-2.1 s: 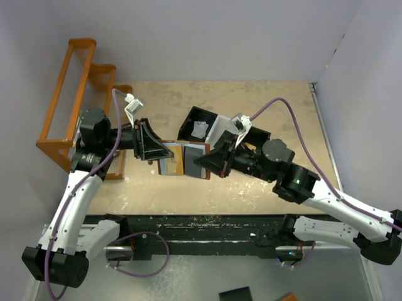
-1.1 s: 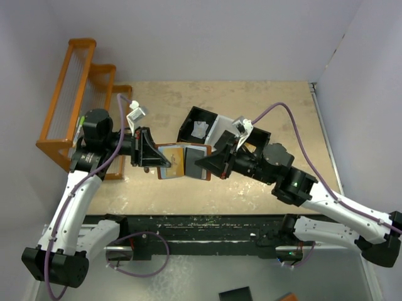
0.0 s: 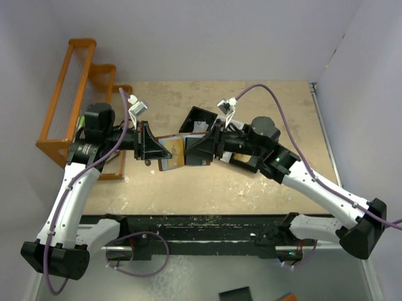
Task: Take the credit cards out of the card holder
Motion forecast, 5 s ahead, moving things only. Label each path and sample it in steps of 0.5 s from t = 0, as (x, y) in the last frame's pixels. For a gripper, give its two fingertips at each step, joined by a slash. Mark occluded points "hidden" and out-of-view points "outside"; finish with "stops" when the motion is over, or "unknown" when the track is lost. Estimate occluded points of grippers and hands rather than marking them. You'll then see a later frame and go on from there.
brown card holder: (183, 150) (183, 150) (182, 153) (180, 157) (179, 158) (179, 159) (179, 159) (180, 159) (180, 159) (181, 152) (178, 150)
gold credit card: (174, 154) (174, 154) (174, 156) (175, 160) (176, 161) (177, 161) (177, 162) (179, 162) (186, 161) (208, 150) (233, 145)
black credit card: (194, 151) (194, 150) (194, 153) (194, 159) (194, 160) (194, 160) (194, 161) (196, 161) (195, 161) (193, 152) (190, 149)
robot's left gripper: (172, 154)/(172, 154) (172, 155)/(172, 155) (171, 156)/(171, 156) (170, 158)/(168, 162) (169, 159)/(169, 160) (169, 160)/(168, 160) (168, 160)/(168, 160) (168, 160)/(168, 160) (168, 160)/(168, 160) (172, 153)/(172, 153) (170, 151)/(170, 151)
robot's right gripper: (186, 151)/(188, 147) (182, 152)/(183, 149) (179, 156)/(179, 155) (181, 159)/(181, 159) (183, 160)/(183, 160) (184, 162)/(183, 161) (185, 162)/(185, 161) (186, 161)/(186, 161) (195, 162)/(195, 162) (216, 153)/(216, 153) (240, 147)/(240, 147)

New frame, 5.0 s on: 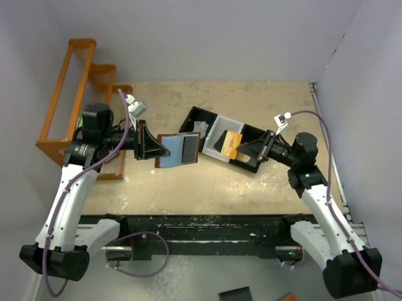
gold credit card: (231, 145) (248, 149) (249, 147) (249, 146) (246, 151) stops
robot's left gripper: (170, 151)/(170, 152) (170, 152)/(170, 152) (169, 154)/(169, 154) (168, 154)/(168, 154) (168, 153)/(168, 154) (168, 150)/(168, 150) (168, 149)/(168, 150) (168, 150)/(168, 151) (168, 147)/(168, 151) (152, 124)/(159, 139) (168, 148)/(170, 159)
robot's right gripper: (237, 147)/(237, 147) (253, 151)/(253, 151) (254, 151)/(254, 151) (254, 145)/(254, 146) (253, 146)/(255, 147) (237, 132)/(247, 133) (212, 148)/(214, 138) (206, 145)/(206, 144) (206, 148)/(206, 148) (206, 149)/(206, 149) (204, 146)/(204, 146)

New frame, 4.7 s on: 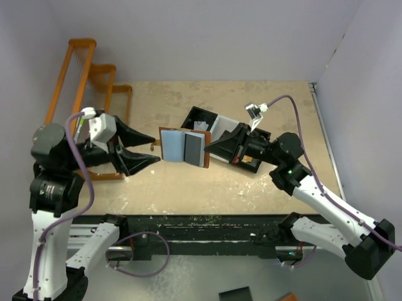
brown card holder: (185, 147) (181, 154) (178, 161) (178, 162) (177, 161) (177, 157) (178, 145) (175, 149) (184, 172) (182, 178) (186, 169)
black credit card: (193, 150) (189, 157) (185, 163) (184, 163) (184, 161) (184, 154) (182, 141) (177, 145) (182, 166) (179, 173) (181, 164)
robot's left gripper: (156, 138)/(161, 154) (163, 132)/(167, 151) (167, 129)/(168, 155) (185, 151)/(181, 170) (184, 172)/(184, 172) (184, 148)/(184, 148) (186, 137)/(186, 137) (183, 142)/(185, 156) (179, 161)/(179, 174) (180, 173)/(179, 180) (183, 169)/(183, 169)
robot's right gripper: (205, 147)/(205, 147) (202, 148)/(202, 148) (198, 157)/(198, 157) (192, 160)/(192, 160) (188, 157)/(187, 157) (202, 154)/(202, 141) (197, 139)/(196, 131) (188, 138)/(188, 138) (189, 159)/(189, 159) (182, 165)/(182, 165) (183, 163)/(188, 155)

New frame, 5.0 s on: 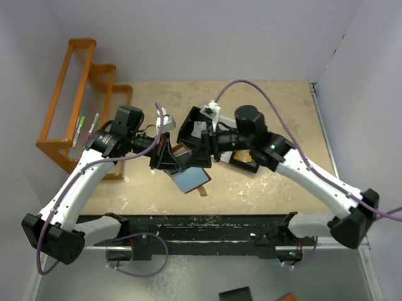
brown card holder: (186, 169) (187, 159) (189, 159) (192, 164) (192, 168) stops
black credit card: (181, 163) (182, 153) (180, 155) (180, 161) (181, 165) (180, 167) (180, 168) stops
robot's left gripper: (183, 167)/(183, 168) (185, 155)/(184, 156) (180, 157)/(179, 164) (176, 160)/(176, 163) (175, 165)/(174, 166) stops
robot's right gripper: (185, 163)/(190, 154) (193, 157)/(193, 156) (193, 157)/(193, 157) (199, 163)/(199, 163) (198, 167)/(198, 167) (195, 166)/(195, 165) (198, 167)/(198, 167) (199, 168)/(199, 167) (199, 168)/(199, 168) (199, 168)/(199, 168) (203, 153)/(208, 148)

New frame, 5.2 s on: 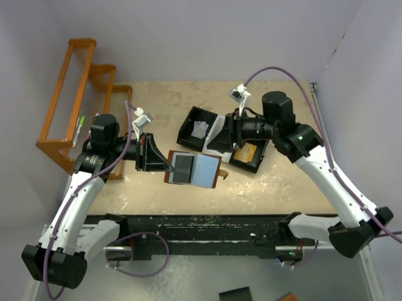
brown card holder: (193, 169) (193, 161) (192, 157) (192, 155) (192, 157) (192, 157) (192, 156) stops
black credit card: (183, 169) (184, 161) (184, 158) (184, 156) stops
robot's left gripper: (174, 167)/(174, 167) (175, 160)/(175, 160) (175, 157)/(175, 157) stops
robot's right gripper: (208, 145)/(215, 139) (202, 157)/(205, 148) (195, 165)/(198, 161) (191, 161)/(193, 158) (192, 162)/(193, 161) (193, 161)/(193, 160) (195, 153)/(196, 152) (189, 158)/(190, 156) (192, 161)/(192, 159) (192, 161)/(192, 158) (186, 159)/(187, 157)

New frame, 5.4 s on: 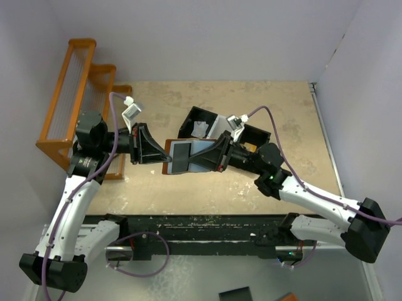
brown card holder: (189, 157) (191, 156) (192, 155) (191, 152) (190, 151) (189, 149) (188, 149) (192, 153) (193, 154) (193, 153) (190, 150)
black credit card: (181, 157) (182, 157) (183, 156) (183, 154) (183, 152) (182, 151) (181, 150) (184, 154) (188, 155) (193, 156) (199, 152)
robot's right gripper: (189, 159)/(188, 158) (189, 159)/(189, 159) (194, 159)/(194, 159) (196, 163)/(196, 161) (190, 161)/(192, 159) (188, 154)/(190, 152) (187, 152)/(187, 152) (192, 157)/(192, 157) (197, 161)/(197, 161) (201, 161)/(201, 161) (205, 154)/(205, 154)

